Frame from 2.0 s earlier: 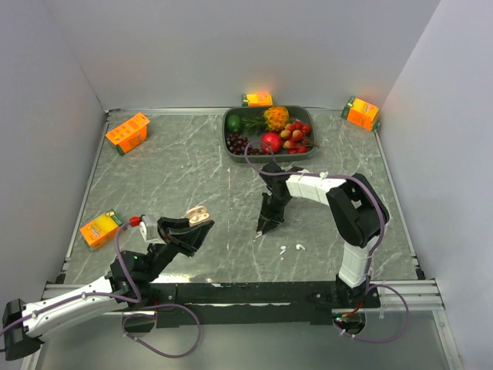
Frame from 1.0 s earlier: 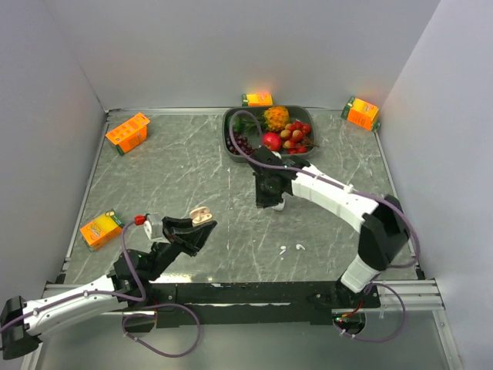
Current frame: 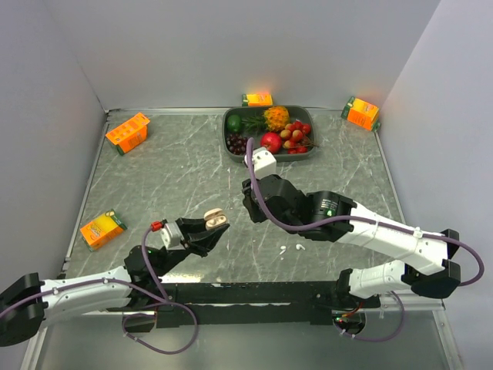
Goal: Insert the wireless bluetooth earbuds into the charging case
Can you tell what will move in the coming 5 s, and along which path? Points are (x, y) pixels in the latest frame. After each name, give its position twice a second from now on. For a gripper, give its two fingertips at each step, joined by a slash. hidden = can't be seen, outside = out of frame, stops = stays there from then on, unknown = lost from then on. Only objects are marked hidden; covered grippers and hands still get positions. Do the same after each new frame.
robot's right gripper: (245, 201)/(249, 199) (239, 207)/(242, 205) (229, 209)/(232, 206) (226, 211)/(229, 209) (227, 211)/(229, 209) (226, 214)/(228, 212) (226, 217)/(228, 215) (225, 218)/(228, 216) (225, 219)/(228, 217) (219, 225)/(232, 215) (242, 203)/(258, 196)

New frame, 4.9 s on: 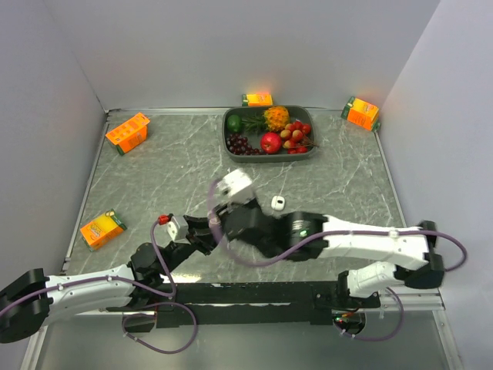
beige charging case: (216, 221) (201, 211) (197, 211) (198, 213) (199, 213) (200, 214) (205, 211) (213, 213) (220, 216) stops
beige earbud: hidden (251, 240) hidden hidden hidden hidden hidden hidden (229, 205) (226, 208) (224, 209)
robot's left gripper: (226, 216)/(230, 222) (208, 208)/(214, 211) (206, 212)/(211, 215) (206, 213)/(211, 216) (207, 214)/(212, 217) (208, 214)/(213, 218) (212, 210)/(217, 214) (227, 214)/(231, 219) stops
robot's right gripper: (223, 217)/(239, 206) (257, 226)/(266, 222) (246, 242)/(257, 236) (247, 240)/(257, 235) (248, 240)/(254, 236) (251, 235)/(254, 234) (252, 190)/(255, 189) (235, 201)/(239, 199) (227, 205)/(231, 202) (224, 208)/(227, 205) (223, 211)/(226, 208)

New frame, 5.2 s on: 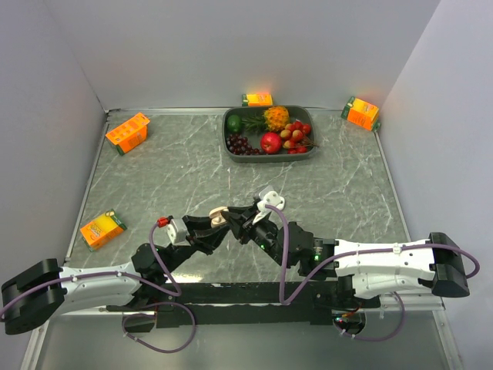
robot's right gripper: (223, 211)/(226, 208) (223, 213)/(228, 210) (220, 219)/(232, 210) (229, 205)/(243, 194) (220, 208)/(223, 206) (217, 214)/(218, 214) (212, 214)/(213, 213) (214, 213)/(216, 212) (219, 209)/(220, 208) (225, 209)/(228, 206) (222, 209)/(224, 207)

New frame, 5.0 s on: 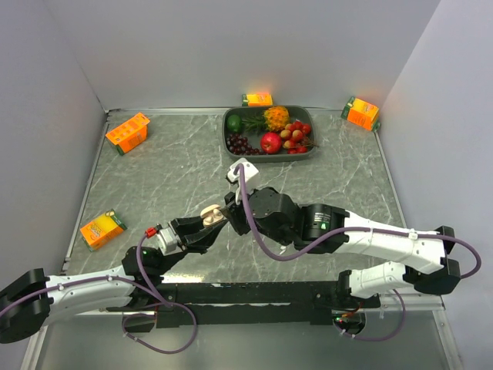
beige charging case: (212, 215) (210, 215) (206, 215) (210, 223) (213, 228) stops
beige earbud: (216, 212) (213, 213) (210, 213) (214, 222) hidden hidden hidden hidden hidden hidden hidden
robot's left gripper: (222, 212)/(227, 219) (220, 212)/(225, 219) (218, 212)/(222, 219) (221, 221)/(223, 229) (227, 229)/(229, 237) stops
robot's right gripper: (223, 209)/(225, 207) (217, 207)/(220, 205) (215, 214)/(223, 205) (219, 217)/(228, 204) (213, 231)/(221, 218) (213, 230)/(221, 218) (215, 228)/(223, 216) (216, 230)/(223, 221) (213, 232)/(222, 221) (214, 225)/(221, 218) (215, 226)/(221, 219)

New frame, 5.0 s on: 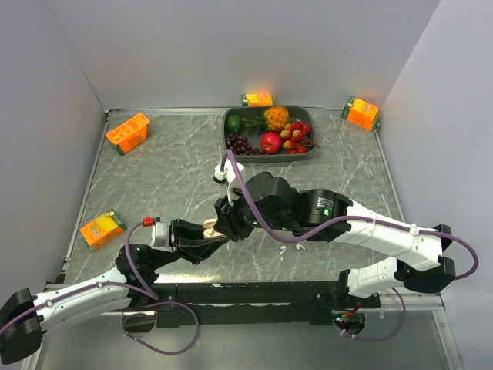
beige charging case: (213, 228) (213, 228) (213, 228) (213, 228) (214, 229) (218, 231) (219, 232) (218, 224) (215, 194) hidden hidden
robot's left gripper: (227, 229)/(228, 237) (227, 228)/(229, 236) (228, 228)/(229, 236) (229, 230)/(230, 238) (228, 230)/(229, 239) (229, 233)/(230, 241) (230, 232)/(231, 240) (228, 220)/(231, 227) (219, 192)/(224, 191) (224, 187)/(228, 185) (219, 193)/(222, 191)
robot's right gripper: (215, 226)/(221, 219) (216, 228)/(223, 220) (214, 230)/(220, 222) (216, 229)/(219, 225) (219, 233)/(229, 216) (221, 205)/(224, 202) (216, 221)/(218, 218) (231, 216)/(237, 211) (252, 210)/(260, 206) stops

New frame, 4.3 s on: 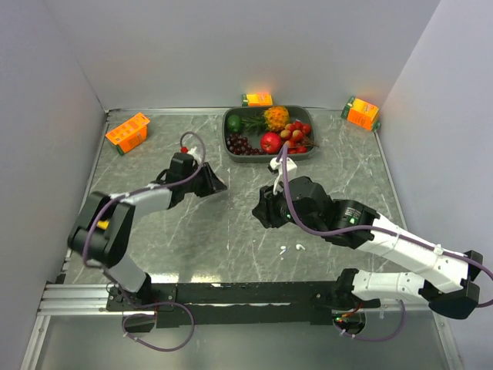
white charging case: hidden hidden hidden hidden (278, 203) (278, 203) (278, 203) (276, 204) (267, 209) (251, 213) (243, 215)
robot's left gripper: (221, 190)/(226, 188) (218, 190)/(222, 188) (216, 196)/(220, 193) (205, 202)/(216, 193) (178, 200)/(195, 191) (217, 196)/(238, 189) (210, 216)/(230, 209) (198, 224)/(218, 216) (189, 227)/(208, 216) (167, 238)/(182, 218) (163, 241)/(177, 220)
robot's right gripper: (253, 211)/(262, 206) (253, 209)/(263, 205) (255, 208)/(265, 203) (256, 209)/(267, 203) (267, 201)/(288, 200) (276, 197)/(294, 199) (272, 201)/(291, 205) (270, 202)/(283, 204) (267, 206)/(277, 213) (247, 208)/(252, 220) (246, 213)/(251, 223)

